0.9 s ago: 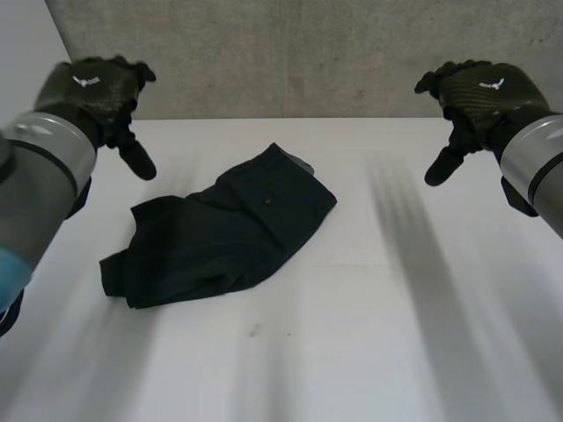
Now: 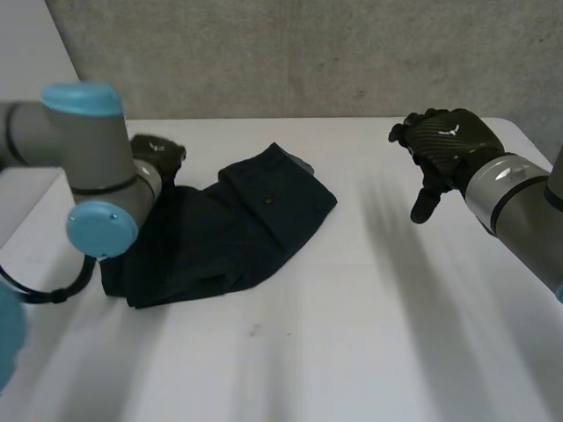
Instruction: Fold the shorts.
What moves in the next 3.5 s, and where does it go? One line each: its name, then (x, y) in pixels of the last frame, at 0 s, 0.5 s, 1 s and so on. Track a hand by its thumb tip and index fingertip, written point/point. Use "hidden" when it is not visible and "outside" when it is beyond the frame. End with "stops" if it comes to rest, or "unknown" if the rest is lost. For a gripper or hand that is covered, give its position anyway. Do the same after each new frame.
dark shorts: (225, 232) (225, 243) (225, 253) (234, 262) (262, 270) (276, 274) (271, 272) (275, 270)
left robot hand: (169, 203)/(180, 167) (186, 229)/(198, 196) (203, 256)/(216, 225) (207, 268)/(223, 242) (189, 242)/(202, 217) (175, 224)/(186, 191) (167, 221)/(179, 164) (178, 256)/(184, 196)
right robot hand: (417, 218)/(391, 139) (365, 223)/(343, 167) (312, 228)/(295, 195) (308, 247)/(296, 232) (346, 230)/(333, 214) (373, 221)/(354, 192) (384, 224)/(350, 165) (395, 270)/(385, 250)

